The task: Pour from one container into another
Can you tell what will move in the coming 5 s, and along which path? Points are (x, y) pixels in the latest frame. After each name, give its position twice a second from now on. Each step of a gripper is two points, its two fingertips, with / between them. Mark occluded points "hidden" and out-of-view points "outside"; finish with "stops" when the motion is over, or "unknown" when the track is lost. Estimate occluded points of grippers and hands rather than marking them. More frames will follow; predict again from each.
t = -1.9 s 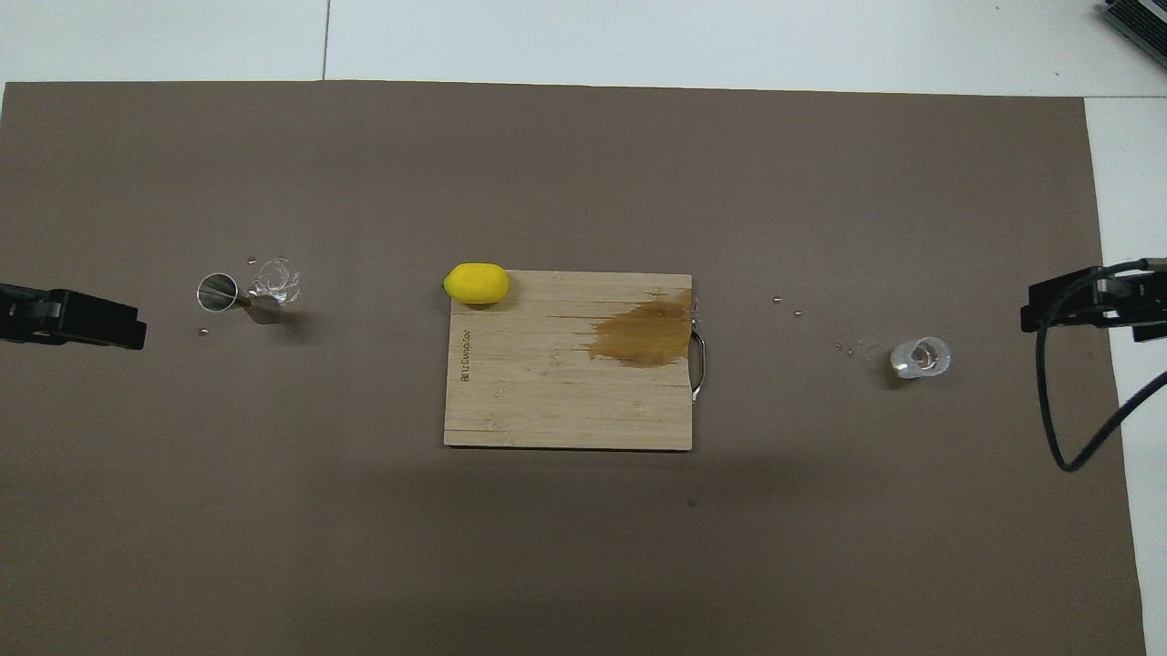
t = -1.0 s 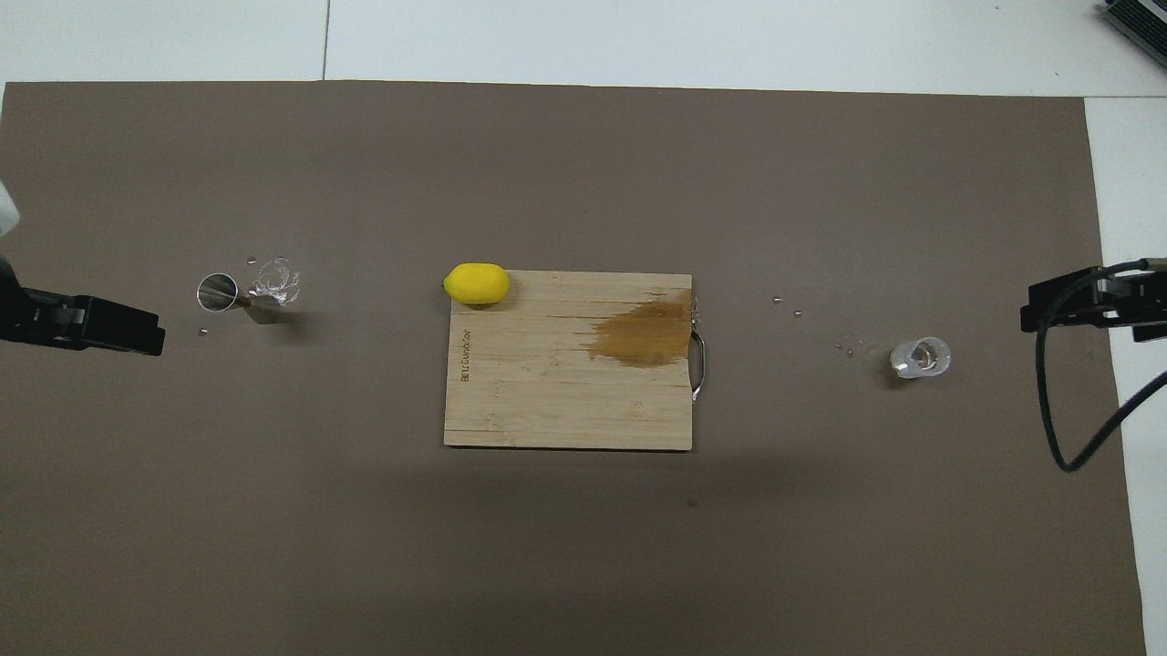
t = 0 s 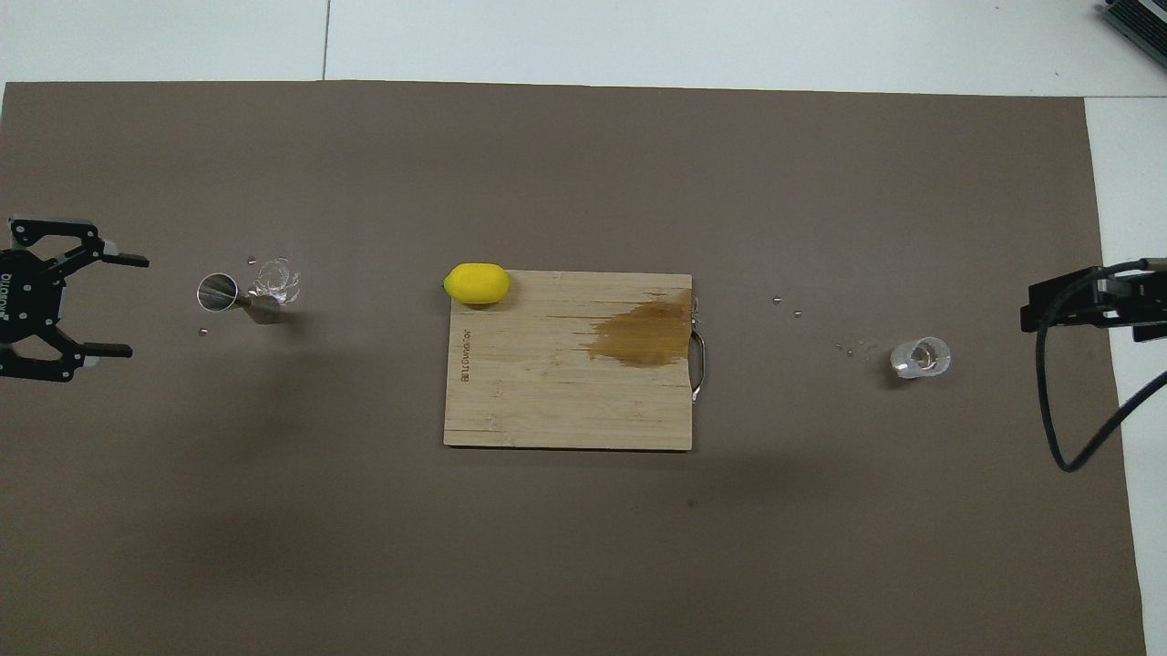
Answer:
metal jigger: (237, 299) (237, 299) (237, 299) (237, 299) (237, 299) (237, 299) (239, 299) (277, 254) (437, 246) (576, 285) (646, 316)
robot's left gripper: (139, 259)/(130, 342) (142, 262)/(180, 329) (183, 280)/(218, 335) (195, 280)/(229, 328) (202, 275)/(233, 315) (206, 274)/(234, 310) (217, 281)/(237, 306) (241, 234)/(258, 263) (400, 212)/(415, 249) (618, 275)/(638, 310) (642, 297)/(660, 329)
robot's right gripper: (1136, 329)/(1030, 320) (1136, 329)/(1030, 320) (1136, 329)/(1030, 320) (1136, 329)/(1030, 320) (1136, 329)/(1030, 320) (1136, 329)/(1030, 320) (1136, 329)/(1030, 320) (1143, 329)/(1036, 320) (1164, 332)/(1054, 322) (1134, 308)/(1030, 288) (1063, 296)/(989, 242)

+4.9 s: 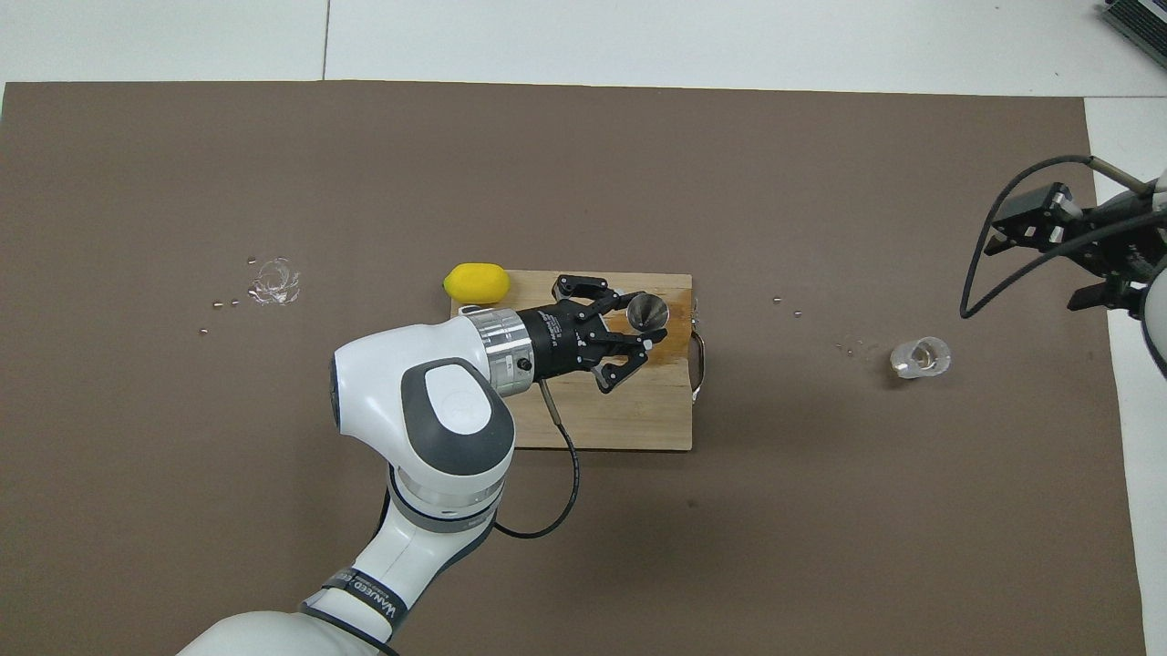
metal jigger: (647, 313) (640, 328) (641, 333) stops
robot's left gripper: (642, 295)/(660, 327) (635, 308)/(651, 341) (638, 312)/(659, 364) (600, 268)/(623, 339) (486, 239)/(490, 322) (329, 175)/(322, 258) (198, 155)/(178, 235) (104, 199)/(57, 259) (86, 240)/(1, 267) (78, 317)/outside (107, 332)/(0, 329)
robot's right gripper: (1076, 297)/(996, 248) (1033, 298)/(982, 238) (1028, 310)/(985, 247) (1020, 327)/(976, 265) (1022, 332)/(976, 269) (1020, 334)/(976, 269) (1014, 341)/(979, 275) (988, 367)/(972, 300) (959, 382)/(945, 318) (944, 392)/(932, 330) (929, 393)/(921, 332)

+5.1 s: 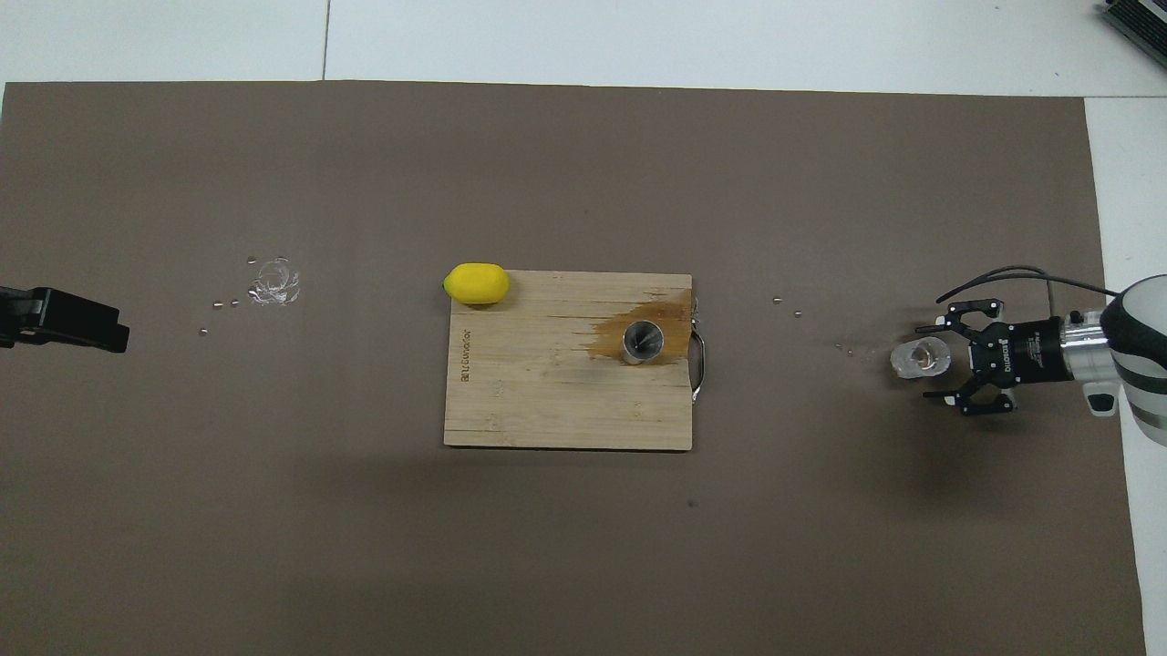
small clear shot glass: (921, 359) (921, 359) (919, 357) (882, 332) (847, 317) (791, 299) (714, 296) (683, 308) (671, 321) hidden (655, 332)
robot's right gripper: (928, 391)/(920, 332) (916, 381)/(913, 332) (910, 374)/(908, 341) (871, 351)/(871, 316) (836, 339)/(835, 302) (780, 319)/(780, 280) (705, 329)/(702, 289) (701, 331)/(695, 291) (692, 338)/(681, 299) (690, 340)/(678, 302) (680, 345)/(668, 307)

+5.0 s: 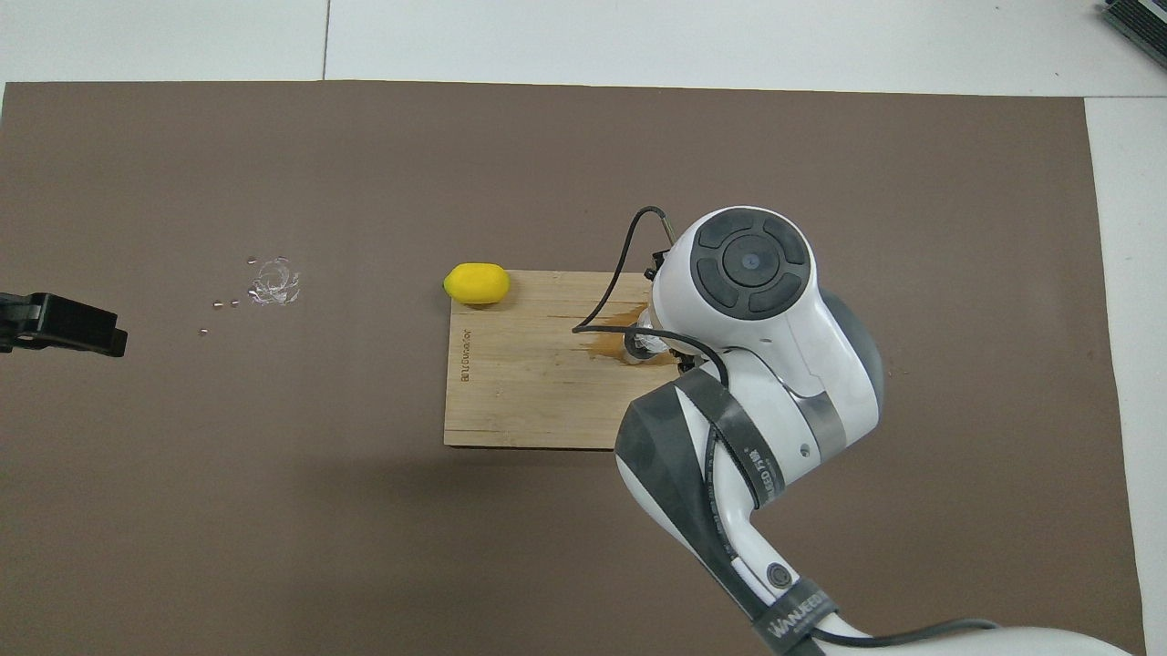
small clear shot glass: (655, 332) (652, 334) (668, 322) (697, 311) (783, 318) (867, 334) (895, 348) stops
robot's left gripper: (111, 343)/(6, 340) (137, 332)/(35, 327) (146, 331)/(45, 326) stops
robot's right gripper: (680, 345)/(668, 307) (673, 346)/(664, 307) (679, 341)/(672, 302) (712, 334)/(704, 295) (812, 343)/(805, 306) (863, 354)/(857, 319) (889, 366)/(883, 333) (910, 375)/(901, 315) (974, 379)/(958, 316) (972, 369)/(929, 312) (940, 356)/(869, 333)

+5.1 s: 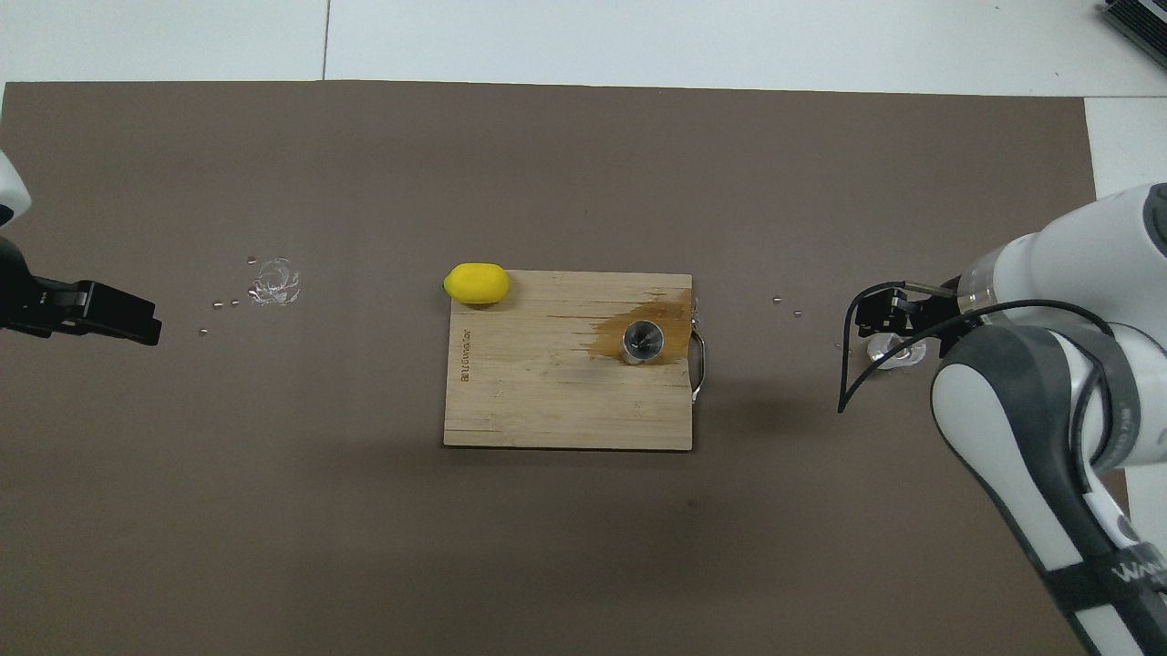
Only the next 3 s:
robot's right gripper: (940, 348)/(866, 328) (1033, 320)/(937, 301) (1043, 293)/(946, 278) (1047, 300)/(949, 294) (1046, 322)/(949, 316) stops

